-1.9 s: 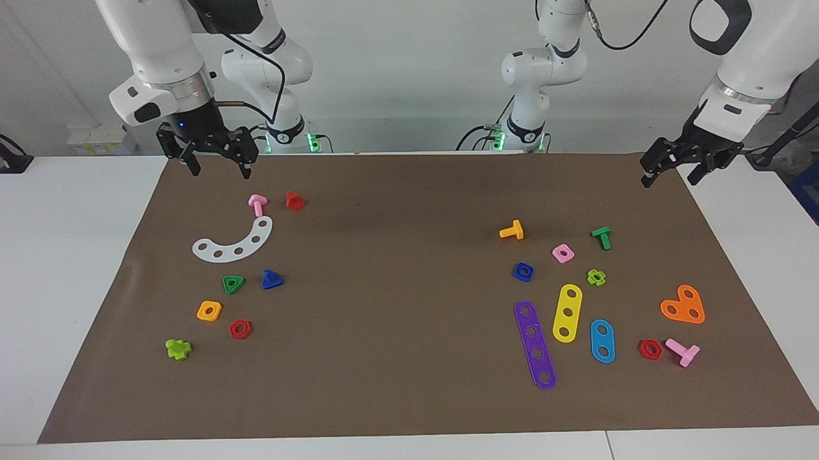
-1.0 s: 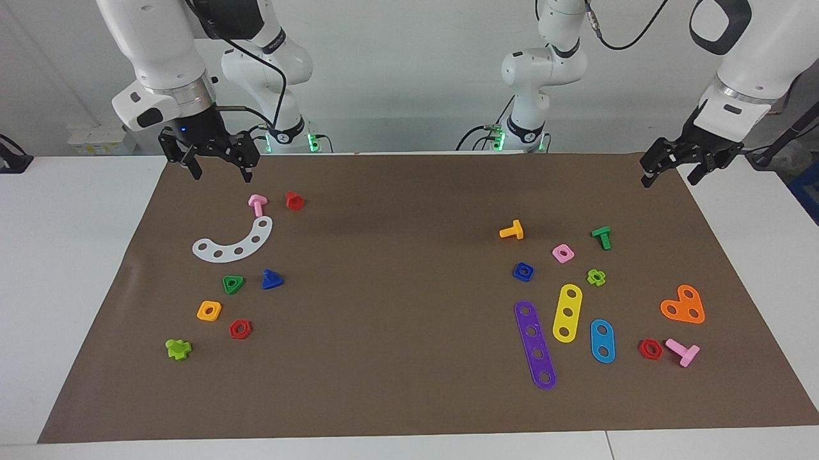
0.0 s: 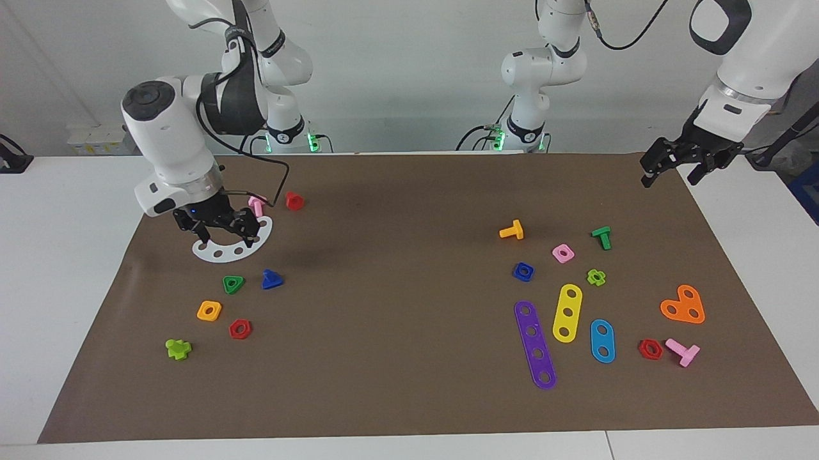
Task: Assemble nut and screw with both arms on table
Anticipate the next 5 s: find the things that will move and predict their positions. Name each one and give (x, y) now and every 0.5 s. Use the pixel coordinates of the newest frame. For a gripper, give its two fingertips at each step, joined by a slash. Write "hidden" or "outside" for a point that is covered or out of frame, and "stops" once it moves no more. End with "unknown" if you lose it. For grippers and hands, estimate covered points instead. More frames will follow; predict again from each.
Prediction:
blue triangular-head screw: (271, 280) (271, 280) (271, 280) (277, 280) (345, 273) (394, 271) (403, 272) stops
robot's right gripper: (208, 241)/(248, 245) (231, 271)/(266, 273) (255, 279)/(284, 278) (269, 279)/(277, 278) (329, 272)/(336, 273) (396, 270)/(403, 271) (384, 266)/(410, 272) (308, 241)/(347, 250) (216, 211)/(257, 219) (188, 190)/(232, 198) (187, 173)/(232, 181)

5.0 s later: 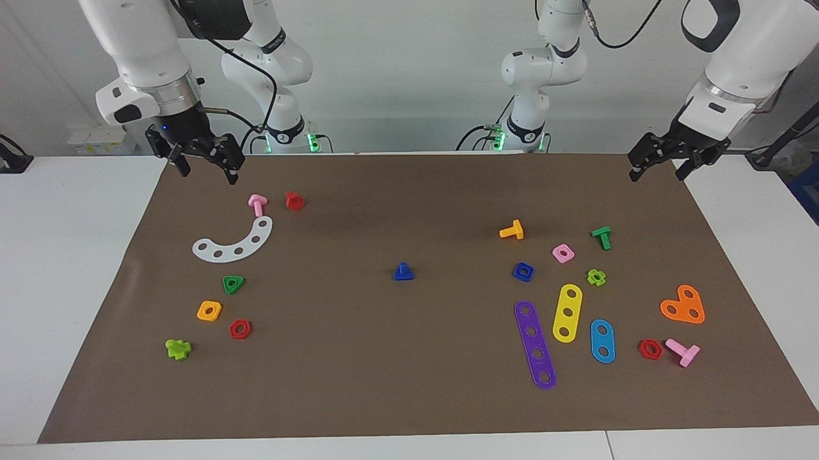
blue square nut: (523, 271) (523, 271) (523, 271) (523, 271) (523, 271) (523, 271) (523, 271) (520, 273) (451, 260) (413, 260) (405, 262)
robot's left gripper: (637, 178)/(681, 176) (616, 177)/(660, 177) (551, 228)/(589, 227) (523, 269)/(556, 272) (513, 270)/(543, 281) (509, 265)/(535, 279) (515, 268)/(530, 277) (510, 272)/(526, 276) (443, 261)/(460, 260) (402, 262)/(419, 261) (393, 265)/(410, 263)
robot's right gripper: (187, 173)/(232, 181) (190, 167)/(235, 172) (191, 167)/(237, 173) (194, 169)/(239, 174) (195, 173)/(241, 177) (196, 172)/(242, 176) (197, 173)/(243, 176) (203, 174)/(249, 174) stops

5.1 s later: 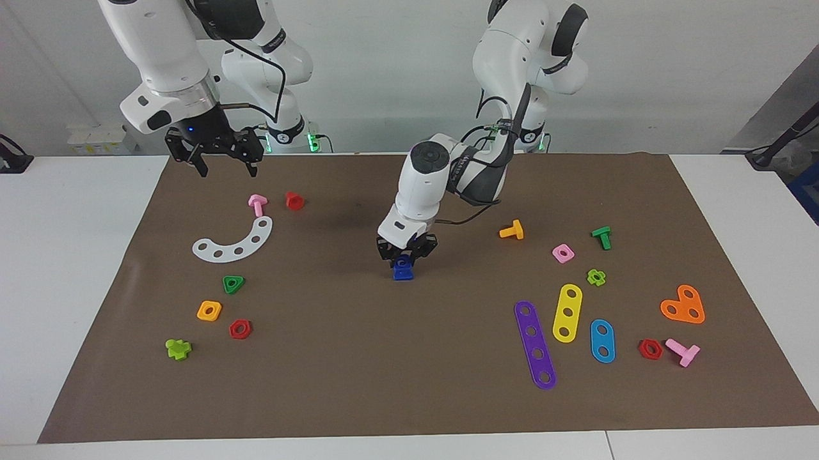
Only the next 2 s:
robot's left gripper: (391, 265)/(408, 264) (391, 269)/(407, 268) (399, 273)/(425, 269) (514, 258)/(543, 252) (573, 218)/(600, 214)

